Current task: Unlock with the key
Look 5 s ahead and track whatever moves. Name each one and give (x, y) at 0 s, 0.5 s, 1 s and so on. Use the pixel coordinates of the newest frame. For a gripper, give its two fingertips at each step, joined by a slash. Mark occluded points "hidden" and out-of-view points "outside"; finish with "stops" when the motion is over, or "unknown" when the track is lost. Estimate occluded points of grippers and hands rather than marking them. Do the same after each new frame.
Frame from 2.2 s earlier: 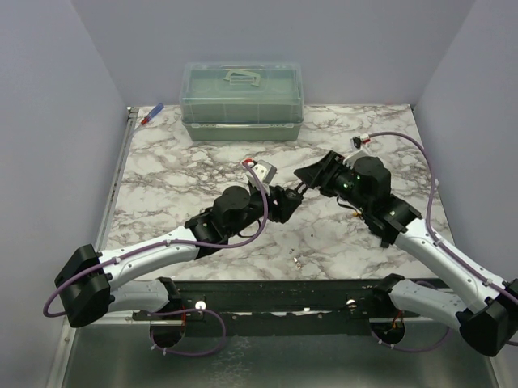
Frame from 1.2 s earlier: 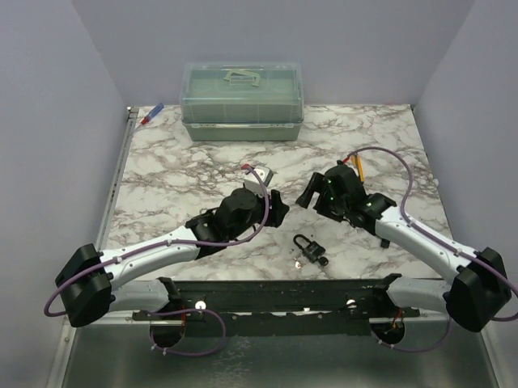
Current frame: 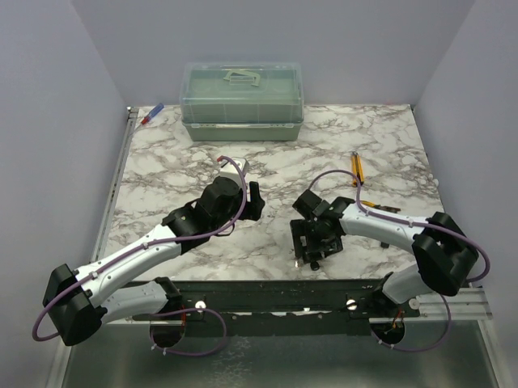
black padlock: (310, 251) (310, 251) (309, 248) (304, 231) (294, 224) (294, 225) (293, 225) (292, 225) (290, 222) (288, 220) (282, 213)
robot's left gripper: (244, 198)/(264, 202) (244, 198)/(264, 202) (244, 198)/(264, 202) (245, 198)/(266, 202) (263, 198)/(282, 205) (275, 204)/(288, 209) (267, 205)/(282, 205) (268, 210)/(283, 209) (260, 206)/(280, 205) (249, 190)/(268, 196) (265, 187)/(274, 204)
robot's right gripper: (298, 257)/(325, 255) (299, 255)/(320, 252) (303, 256)/(319, 252) (296, 233)/(311, 227) (286, 236)/(298, 226) (288, 233)/(299, 222) (289, 233)/(299, 222) (289, 227)/(300, 214) (291, 223)/(302, 210) (288, 221)/(299, 209) (280, 219)/(288, 207)

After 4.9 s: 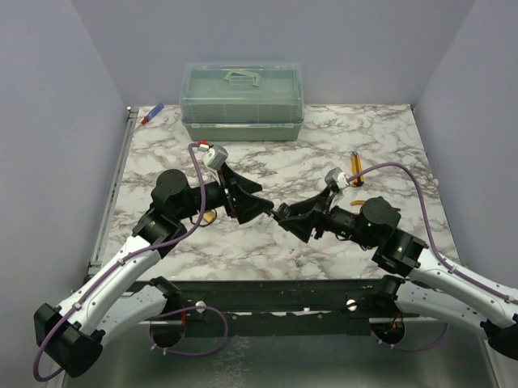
black padlock: (282, 214) (282, 209) (280, 200) (279, 197) (277, 195) (283, 185) stops
robot's left gripper: (262, 186)/(273, 202) (271, 198)/(275, 206) (272, 192)/(277, 193) (248, 190)/(269, 186) (208, 178)/(236, 176) (200, 181)/(229, 180) stops
robot's right gripper: (281, 219)/(289, 207) (279, 216)/(286, 204) (274, 206)/(286, 195) (276, 198)/(289, 189) (278, 202)/(292, 196) (281, 188)/(295, 185) (278, 186)/(292, 184) (276, 185)/(296, 182) (278, 186)/(300, 184) (286, 225)/(306, 225) (286, 262)/(304, 260)

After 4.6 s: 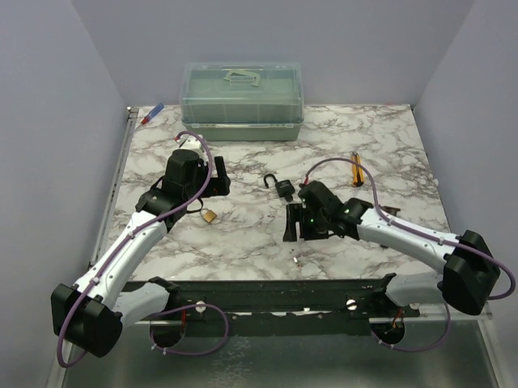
small silver key: (297, 262) hidden hidden hidden hidden hidden (276, 237) (263, 221) (260, 214) (258, 210) (251, 203)
robot's left gripper: (200, 181)/(228, 180) (200, 181)/(228, 180) (200, 182)/(229, 180) (201, 182)/(229, 181) (201, 182)/(229, 181) (206, 183)/(233, 182) (237, 188)/(253, 192) (255, 200)/(261, 205) (258, 202)/(261, 205) (260, 203)/(260, 204) (254, 195)/(254, 195)
robot's right gripper: (285, 238)/(304, 237) (288, 265)/(305, 262) (294, 265)/(306, 263) (300, 264)/(301, 264) (298, 260)/(298, 260) (292, 250)/(292, 250) (272, 236)/(272, 236) (261, 219)/(261, 219) (259, 216)/(259, 216) (256, 213)/(256, 213) (256, 216)/(264, 206)

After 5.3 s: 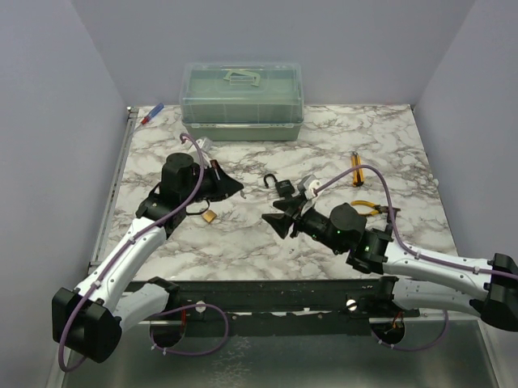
small silver key: (242, 193) (237, 186) (239, 186) (243, 188) (244, 188) (244, 188) (245, 189) (248, 195) (254, 206) (259, 216) (266, 221)
robot's left gripper: (242, 184)/(242, 184) (232, 178)/(232, 178) (236, 179)/(236, 179) (241, 181)/(241, 181) (242, 181)/(242, 181) (242, 182)/(242, 182) (240, 185)/(244, 181) (210, 193)/(233, 177) (197, 202)/(224, 191) (198, 212)/(224, 200) (201, 221)/(224, 210)
robot's right gripper: (263, 214)/(273, 203) (245, 206)/(254, 193) (238, 199)/(246, 188) (237, 195)/(243, 187) (239, 192)/(244, 185) (242, 190)/(244, 187) (243, 189)/(243, 189) (253, 192)/(253, 192) (254, 214)/(254, 213) (259, 219)/(259, 219) (266, 222)/(266, 222)

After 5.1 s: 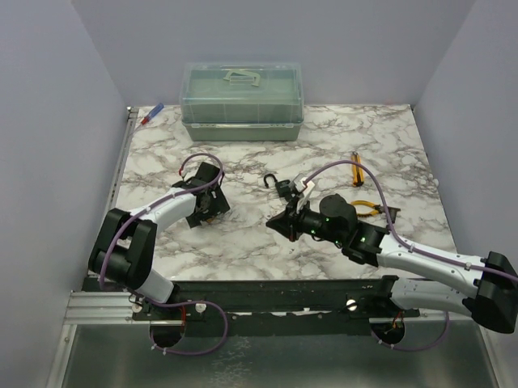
small silver key: (267, 221) (269, 220) (270, 221) (271, 222) (271, 221) (270, 217) (267, 214) (260, 206) (251, 194) (248, 188) (248, 186)
small brass padlock: (208, 215) (208, 215) (208, 215) (208, 215) (226, 196) (240, 187) (244, 180) stops
robot's left gripper: (201, 222)/(223, 211) (203, 220)/(219, 211) (203, 219)/(217, 213) (206, 216)/(216, 211) (221, 199)/(231, 193) (237, 188)/(243, 180) (243, 181)/(248, 173) stops
robot's right gripper: (267, 222)/(267, 222) (269, 221)/(269, 220) (271, 224)/(271, 223) (272, 224)/(272, 224) (272, 223)/(272, 223) (270, 219)/(270, 218) (268, 217)/(268, 217) (263, 210)/(263, 210) (251, 195)/(251, 194) (251, 190)/(251, 190) (250, 188)/(250, 188)

